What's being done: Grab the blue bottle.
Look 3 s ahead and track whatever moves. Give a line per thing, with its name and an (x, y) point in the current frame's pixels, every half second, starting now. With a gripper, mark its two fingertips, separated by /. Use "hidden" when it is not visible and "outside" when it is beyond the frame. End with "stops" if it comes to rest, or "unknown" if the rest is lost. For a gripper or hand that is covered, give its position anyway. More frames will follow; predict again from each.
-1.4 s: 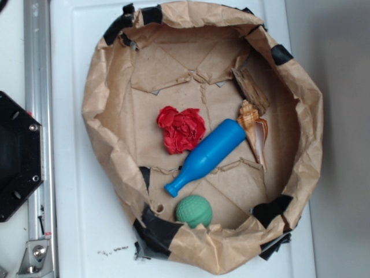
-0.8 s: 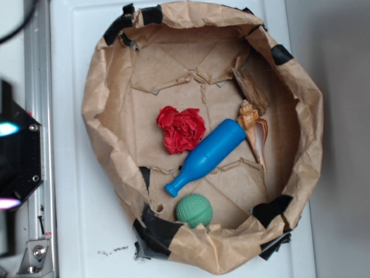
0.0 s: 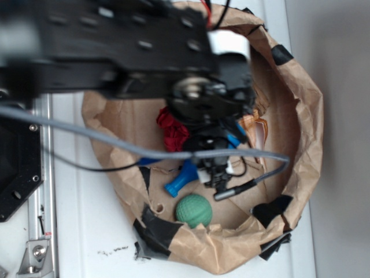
blue plastic bottle: (208, 155) (206, 154) (205, 158) (203, 151) (200, 148) (200, 151) (212, 131)
red crumpled paper: (181, 130) (180, 133) hidden (167, 132) (164, 129) (158, 127) (154, 125)
robot's right gripper: (195, 87)/(219, 137) (211, 109)/(228, 157) (203, 125)/(212, 153) (195, 108)/(209, 150) (208, 102)/(221, 148) (206, 99)/(214, 140) (226, 78)/(230, 132)

